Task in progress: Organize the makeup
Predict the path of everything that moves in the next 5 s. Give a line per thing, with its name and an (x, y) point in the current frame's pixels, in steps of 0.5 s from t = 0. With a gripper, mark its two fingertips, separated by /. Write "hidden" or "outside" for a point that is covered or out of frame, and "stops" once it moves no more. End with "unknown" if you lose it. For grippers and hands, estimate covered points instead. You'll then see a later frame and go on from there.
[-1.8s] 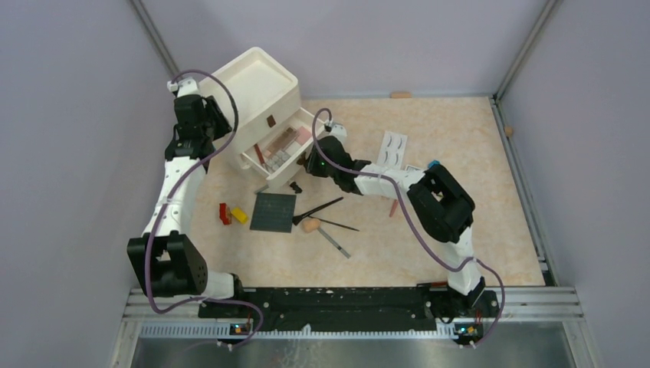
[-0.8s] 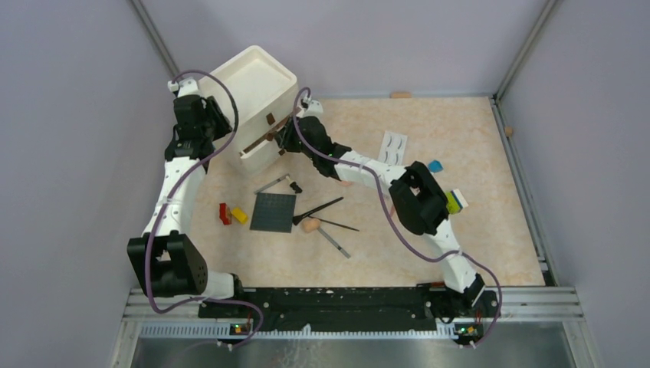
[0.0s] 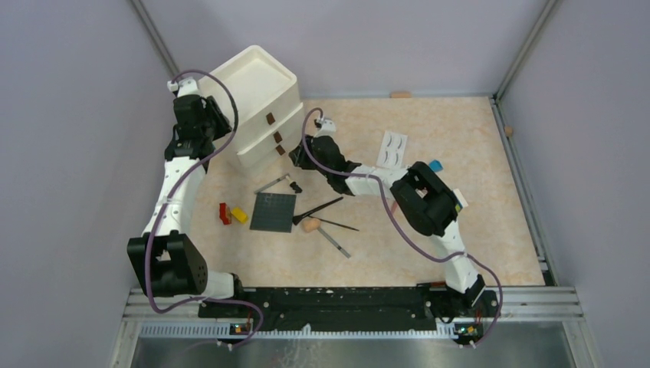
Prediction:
white drawer with brown tab: (264, 141) (263, 139) (263, 139) (263, 139) (263, 139) (263, 139) (263, 140) (273, 146) (285, 153) (293, 157) (296, 159)
silver makeup pencil: (270, 184) (270, 184) (270, 184) (270, 184) (270, 184) (270, 184) (270, 184) (270, 184) (278, 197) (282, 202) (283, 203)
small beige tube with black cap: (292, 184) (292, 184) (292, 184) (292, 184) (292, 184) (292, 184) (292, 184) (292, 184) (300, 197) (304, 205) (305, 206)
robot's right gripper: (290, 154)/(296, 154) (273, 125)/(279, 125) (281, 137)/(288, 137) (285, 135)/(291, 136) (275, 144)/(287, 145) (278, 151)/(285, 153) (280, 151)/(281, 151) (292, 158)/(292, 158) (307, 169)/(307, 169) (319, 174)/(319, 174) (321, 178)/(330, 178)

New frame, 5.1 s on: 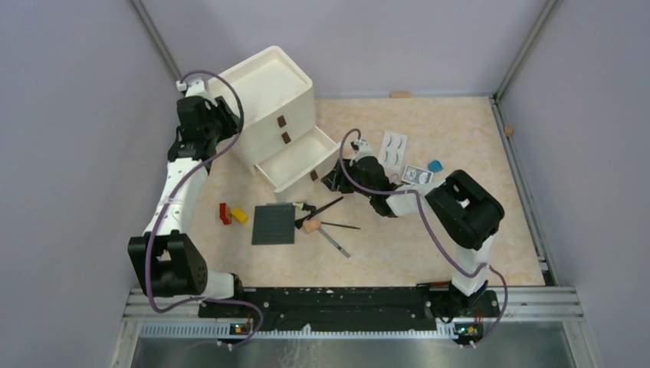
beige makeup sponge: (311, 225) (311, 225) (311, 225) (311, 225) (310, 227) (304, 207) (298, 187) (296, 172) (299, 169) (302, 165) (303, 164)
robot's left gripper: (228, 125)/(240, 120) (224, 144)/(242, 139) (218, 152)/(240, 146) stops
robot's right gripper: (323, 179)/(333, 178) (322, 202)/(334, 194) (328, 223)/(338, 209) (314, 237)/(317, 212) (311, 236)/(309, 214) (309, 230)/(308, 221) (303, 218)/(304, 210) (288, 159)/(294, 152) (290, 162)/(305, 149) (307, 196)/(312, 184) (302, 206)/(307, 194)

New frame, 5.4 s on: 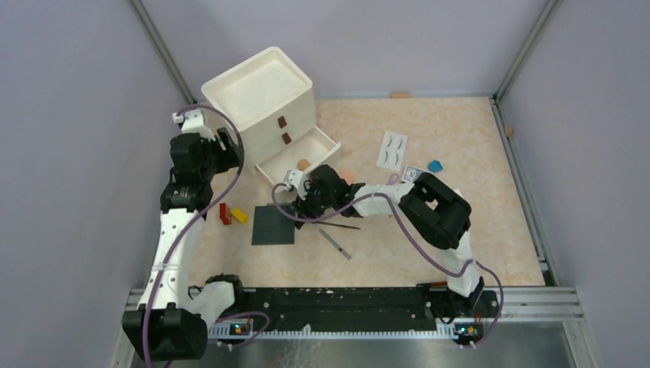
silver makeup pencil: (283, 203) (284, 203) (284, 203) (284, 204) (284, 205) (285, 204) (294, 208) (291, 176) hidden hidden hidden
robot's right gripper: (299, 215)/(304, 200) (314, 191)/(326, 178) (311, 195)/(319, 180) (297, 196)/(300, 180) (302, 208)/(303, 194) (301, 204)/(301, 203) (311, 208)/(311, 207) (308, 177)/(308, 176) (304, 153)/(305, 140) (321, 170)/(327, 156) (332, 220)/(330, 206)

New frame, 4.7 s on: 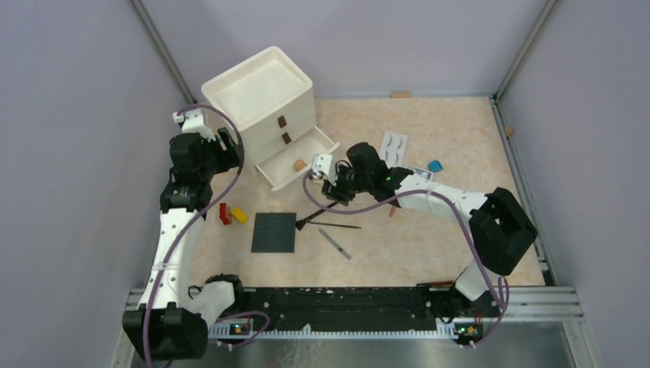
round peach powder puff: hidden hidden hidden hidden (345, 178) (345, 178) (345, 178) (345, 178) (346, 178) (351, 177) (344, 163)
large black makeup brush: (319, 212) (319, 212) (319, 213) (319, 213) (307, 177) (295, 150) (295, 156) stops
robot's right gripper: (327, 196)/(330, 182) (325, 216)/(321, 203) (324, 216)/(321, 210) (323, 214)/(323, 212) (311, 177)/(310, 175) (298, 149)/(297, 138) (316, 166)/(318, 155) (341, 172)/(348, 166) (347, 172)/(355, 170) (352, 178)/(353, 177) (355, 165)/(356, 164)

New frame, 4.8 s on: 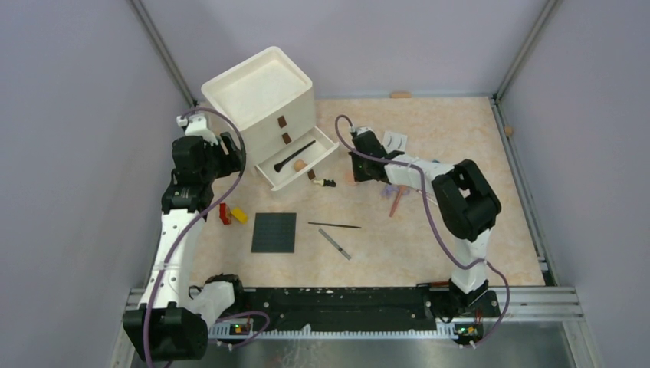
round peach powder puff: (354, 176) (321, 150) (287, 173) stops
robot's right gripper: (357, 175)/(358, 175) (318, 135)/(322, 134) (321, 159)/(331, 153) (340, 207)/(344, 196) (339, 228)/(341, 217) (333, 231)/(333, 223) (336, 221)/(336, 221) (304, 152)/(304, 151) (311, 161)/(310, 142) (335, 168)/(349, 159) (337, 239)/(355, 230)

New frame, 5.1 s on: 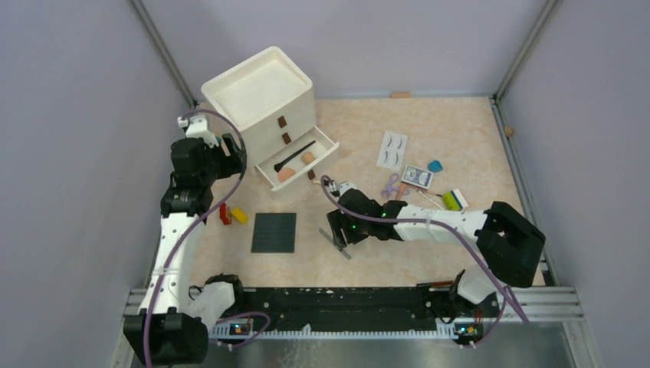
grey pencil with dark band: (334, 243) (333, 245) (333, 204) (310, 156) (301, 153) stops
robot's right gripper: (335, 241)/(351, 233) (333, 246)/(336, 243) (334, 203)/(336, 202) (307, 145)/(308, 145) (296, 136)/(300, 141) (317, 140)/(324, 143) (390, 183)/(403, 186) (402, 195)/(412, 199) (400, 201)/(406, 203) (400, 192)/(407, 194) (398, 190)/(406, 193)

